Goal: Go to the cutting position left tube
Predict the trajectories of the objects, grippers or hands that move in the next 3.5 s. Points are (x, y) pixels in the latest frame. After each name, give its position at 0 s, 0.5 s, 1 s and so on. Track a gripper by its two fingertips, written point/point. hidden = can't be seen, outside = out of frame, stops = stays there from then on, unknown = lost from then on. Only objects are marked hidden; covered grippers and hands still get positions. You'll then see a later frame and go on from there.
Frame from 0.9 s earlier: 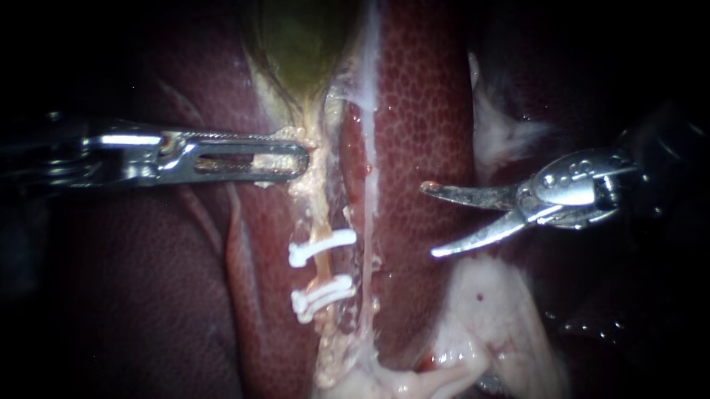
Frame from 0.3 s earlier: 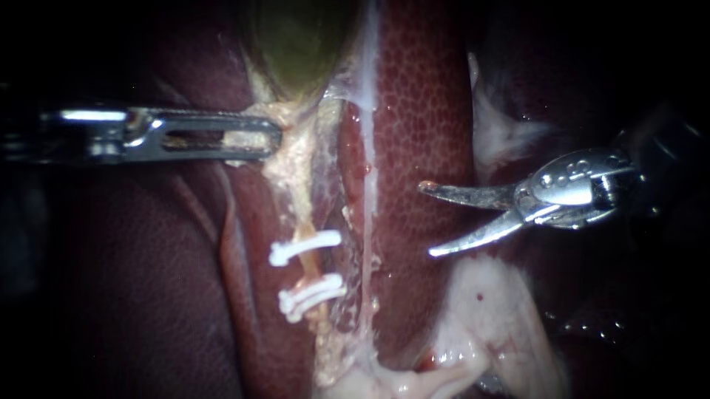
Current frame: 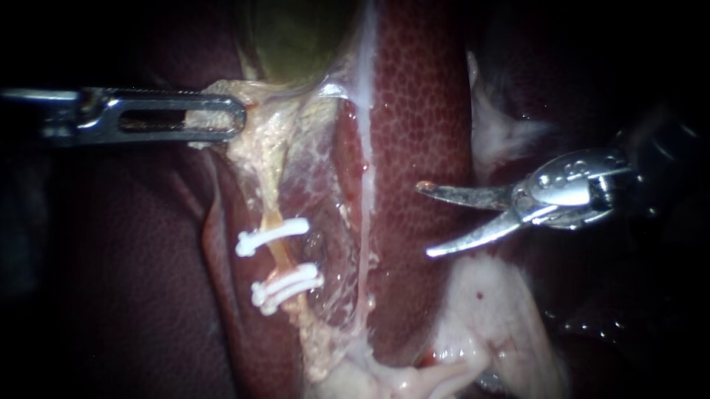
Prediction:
left gripper: (245, 117)/(243, 111) (246, 120)/(244, 113) (248, 121)/(246, 114) (250, 121)/(247, 115) (251, 122)/(248, 115) (253, 123)/(251, 117) stops
right gripper: (416, 186)/(427, 254) (367, 209)/(371, 273) (309, 235)/(305, 288) (294, 244)/(286, 294) (279, 252)/(268, 299) (255, 254)/(240, 298) (235, 254)/(217, 297) (229, 254)/(211, 296)

